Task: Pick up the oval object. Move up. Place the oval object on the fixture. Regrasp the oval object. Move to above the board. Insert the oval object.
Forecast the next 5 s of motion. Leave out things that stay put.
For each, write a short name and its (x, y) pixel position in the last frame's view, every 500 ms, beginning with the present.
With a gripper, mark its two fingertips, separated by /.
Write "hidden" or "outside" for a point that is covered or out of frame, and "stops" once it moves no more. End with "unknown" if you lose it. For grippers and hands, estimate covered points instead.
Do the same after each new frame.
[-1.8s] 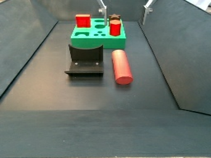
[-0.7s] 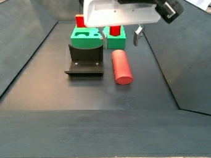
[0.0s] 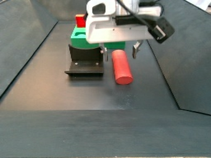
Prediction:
red oval peg: (122, 67) (122, 67) (119, 67) (119, 64) (119, 61) (120, 54) (122, 41) (124, 26) (118, 18) (106, 17) (97, 15)
gripper: (108, 60)/(132, 58) (108, 68)/(130, 67) (113, 68)/(123, 68) (114, 69)/(124, 68) (112, 67)/(122, 67) (114, 58)/(125, 57) (114, 46)/(125, 45) (115, 29)/(128, 28) (110, 20)/(123, 20) (100, 20)/(112, 20) (91, 19)/(103, 19)

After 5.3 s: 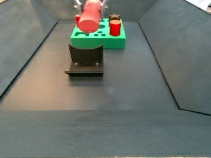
red oval peg: (91, 15) (88, 16) (85, 16) (86, 24) (86, 42) (86, 51) stops
gripper: (85, 18)/(97, 18) (78, 16)/(91, 17) (78, 14)/(91, 15) (79, 21)/(92, 21) (80, 42)/(91, 41) (80, 51)/(90, 50) (73, 51)/(96, 50) (70, 35)/(95, 35) (70, 23)/(97, 22) (84, 24)/(111, 23) (100, 27)/(126, 27)

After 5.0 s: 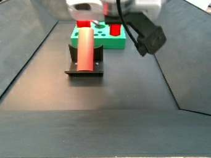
gripper: (100, 27)/(126, 27) (108, 30)/(129, 33) (110, 31)/(128, 36) (112, 32)/(125, 37) (114, 34)/(121, 36) (116, 34)/(118, 35) (107, 35)/(107, 35) (100, 35)/(98, 35) (93, 35)/(91, 35) (89, 35)/(85, 35) (87, 35)/(83, 35)

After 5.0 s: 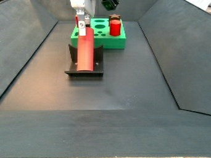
red oval peg: (85, 49) (85, 49) (85, 49) (85, 49) (85, 49) (85, 49) (85, 48) (84, 47) (86, 32) (87, 6) (88, 0)
gripper: (87, 35)/(83, 35) (87, 35)/(83, 35) (87, 35)/(83, 35) (87, 35)/(83, 35) (87, 35)/(83, 35) (87, 35)/(83, 35) (87, 35)/(83, 35) (86, 36)/(83, 36) (86, 20)/(84, 18) outside outside

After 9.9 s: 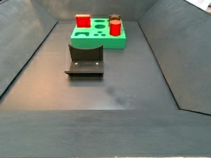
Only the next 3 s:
red oval peg: hidden (111, 0) (103, 0) (98, 1) (99, 4) (100, 8) (99, 12)
gripper: outside outside outside outside outside outside/(99, 1) (98, 5)/(98, 8)

